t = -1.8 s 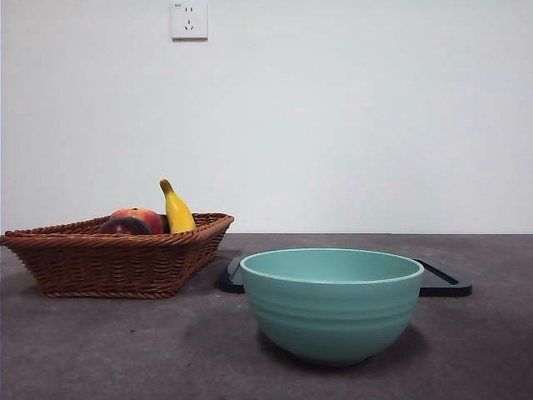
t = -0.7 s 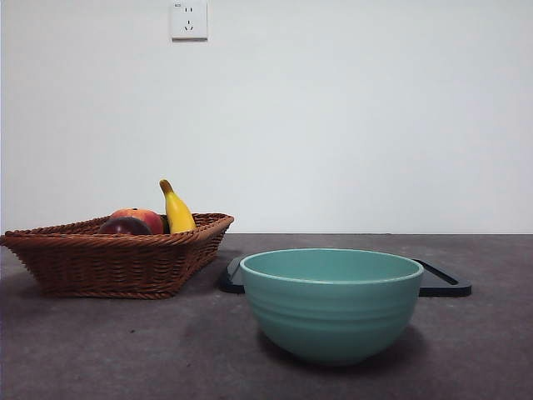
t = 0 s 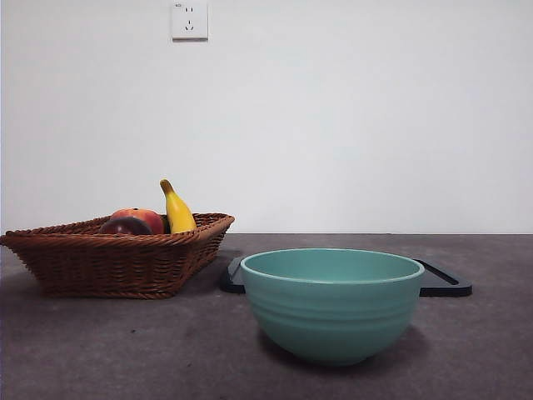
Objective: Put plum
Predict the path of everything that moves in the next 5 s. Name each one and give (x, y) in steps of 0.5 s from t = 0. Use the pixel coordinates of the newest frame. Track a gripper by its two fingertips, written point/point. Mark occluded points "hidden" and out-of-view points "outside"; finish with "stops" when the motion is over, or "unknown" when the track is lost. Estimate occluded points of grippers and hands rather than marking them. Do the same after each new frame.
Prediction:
dark purple plum: (125, 241) (125, 241) (125, 241) (125, 241) (125, 241) (124, 218) (162, 132) (263, 124) (325, 242) (330, 289) (330, 291)
left gripper: outside outside (62, 128)/(122, 105) (83, 188)/(141, 173) (97, 236)/(150, 232) (100, 218)/(143, 214) (135, 137)/(178, 118) (232, 133)/(282, 107) (299, 244)/(349, 235) (304, 290)/(360, 291) (288, 202)/(347, 193)

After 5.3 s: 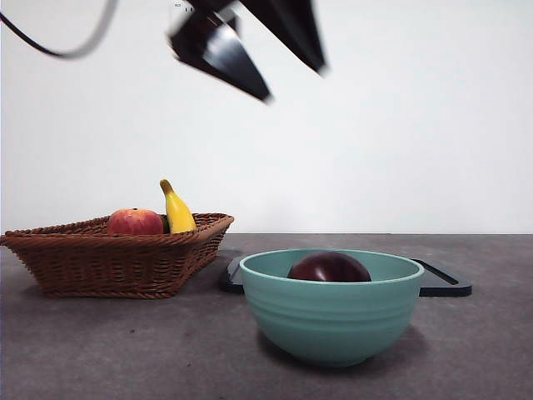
dark purple plum: (330, 291) (330, 291) (330, 291) (330, 291) (330, 291) (332, 291) (334, 254) (335, 185) (331, 237) (328, 243) (328, 243)
teal ribbed bowl: (332, 305) (332, 305) (332, 305) (332, 305) (332, 305) (334, 305) (334, 267) (332, 195) (331, 245) (329, 252) (329, 252)
left gripper: (268, 99)/(322, 71) outside (52, 78)/(63, 0) (48, 82)/(57, 0) stops
right gripper: outside outside outside outside (381, 214)/(431, 235) (373, 272)/(401, 274) (376, 247)/(388, 245) (372, 182)/(380, 183) (369, 235)/(376, 235) (359, 206)/(383, 210) (421, 54)/(447, 60)

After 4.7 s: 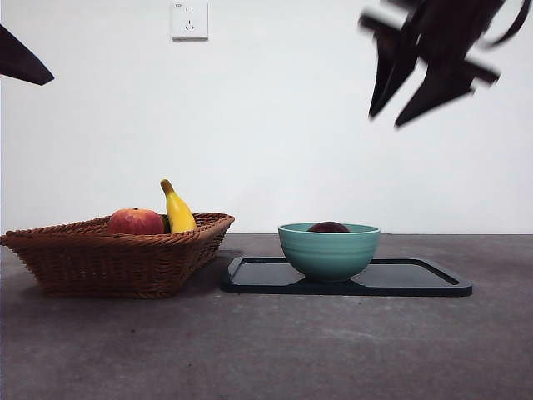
dark purple plum: (328, 243) (328, 243) (328, 243) (328, 243) (328, 243) (328, 243) (328, 243) (328, 243) (328, 243) (328, 237) (295, 104)
left gripper: (51, 81)/(58, 0) (51, 81)/(58, 0) (54, 80)/(62, 0) (118, 61)/(139, 0) (195, 63)/(229, 21) (284, 140)/(332, 113) (303, 211)/(352, 201) (307, 237)/(357, 235) (309, 245)/(357, 244) (309, 239)/(352, 239) (275, 106)/(318, 94)
right gripper: (371, 117)/(396, 126) (463, 0)/(491, 4) (508, 0)/(529, 14) (509, 0)/(529, 16) (510, 0)/(529, 17) (511, 0)/(530, 18) (512, 0)/(531, 18) outside outside outside outside

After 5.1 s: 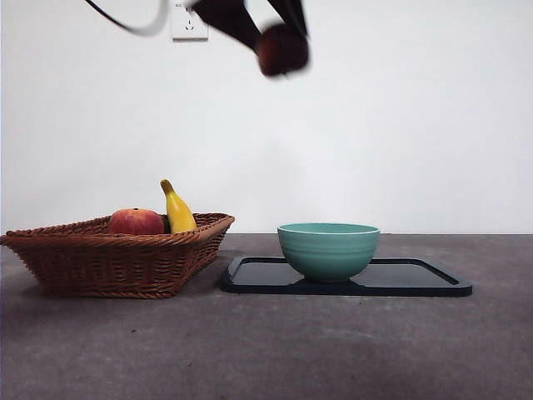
dark purple plum: (281, 50) hidden (112, 155) (119, 212) (124, 240) stops
left gripper: (261, 53)/(304, 36) outside (93, 151)/(138, 148) (101, 212)/(143, 211) (104, 220)/(148, 219) (101, 135)/(144, 113) (79, 67)/(104, 8) (70, 67)/(88, 0) stops
right gripper: outside outside outside outside outside (511, 0)/(530, 20) (511, 0)/(530, 20) (497, 0)/(522, 21) (400, 87)/(441, 112) (360, 200)/(399, 213) (365, 229)/(383, 234)

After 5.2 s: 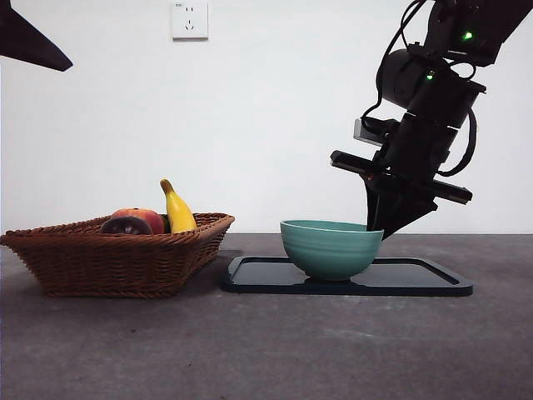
teal ribbed bowl: (331, 249) (338, 140) (345, 157) (341, 276) (336, 304) stops
left gripper: (69, 68)/(87, 0) (69, 68)/(87, 0) (69, 68)/(87, 0) (68, 68)/(87, 0) (68, 68)/(87, 0) (68, 68)/(87, 0) (67, 69)/(85, 0) (63, 72)/(80, 0) (67, 56)/(79, 13) (72, 38)/(78, 27) (72, 37)/(78, 28)
right gripper: (369, 240)/(376, 242) (381, 130)/(389, 133) (392, 137)/(405, 139) (385, 250)/(399, 249) (376, 257)/(400, 258) (381, 144)/(421, 161) (425, 15)/(458, 54) (471, 0)/(496, 48) (473, 8)/(491, 39) (476, 18)/(486, 29) (468, 14)/(478, 24)

